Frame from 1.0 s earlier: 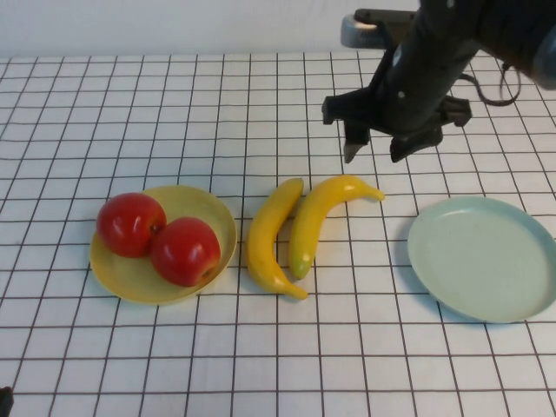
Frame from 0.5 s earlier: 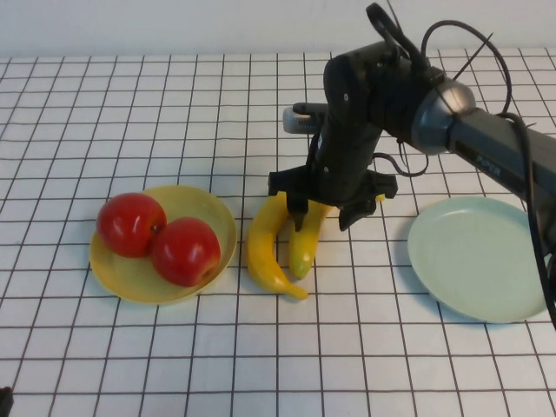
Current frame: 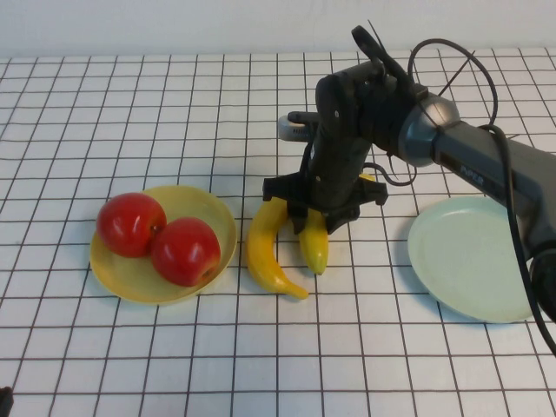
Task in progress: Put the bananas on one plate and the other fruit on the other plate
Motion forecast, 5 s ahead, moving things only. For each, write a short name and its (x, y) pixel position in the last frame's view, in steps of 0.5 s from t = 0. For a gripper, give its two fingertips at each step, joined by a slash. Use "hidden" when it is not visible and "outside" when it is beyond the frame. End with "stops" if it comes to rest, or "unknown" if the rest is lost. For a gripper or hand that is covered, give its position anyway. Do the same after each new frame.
yellow banana with greenish tip: (322, 214) (408, 196) (525, 242) (522, 255) stops
yellow banana: (267, 241) (267, 241) (267, 241) (267, 241) (267, 241) (270, 238) (273, 234) (293, 231) (378, 226) (445, 236) (466, 257)
robot's right gripper: (302, 225)/(327, 226) (369, 175)/(400, 174) (505, 252)/(537, 251) (509, 273)/(544, 269) (469, 198)/(508, 194) (334, 232)/(368, 225) (256, 227)/(287, 221) (251, 243)/(276, 239) (308, 149)/(335, 147) (427, 244)/(458, 247) (444, 241)/(474, 249)

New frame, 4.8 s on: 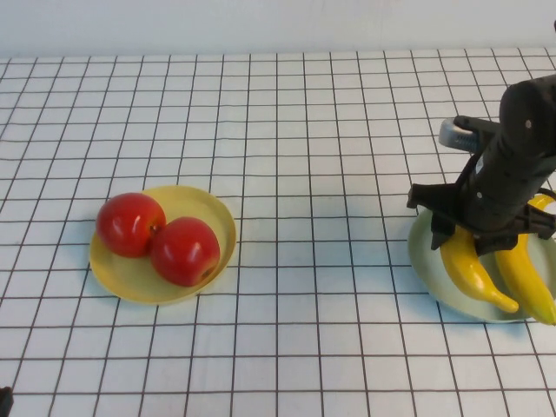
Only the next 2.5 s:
robot's right gripper: (439, 242)/(469, 250) (440, 251)/(476, 259) (521, 152)/(522, 152) outside outside outside

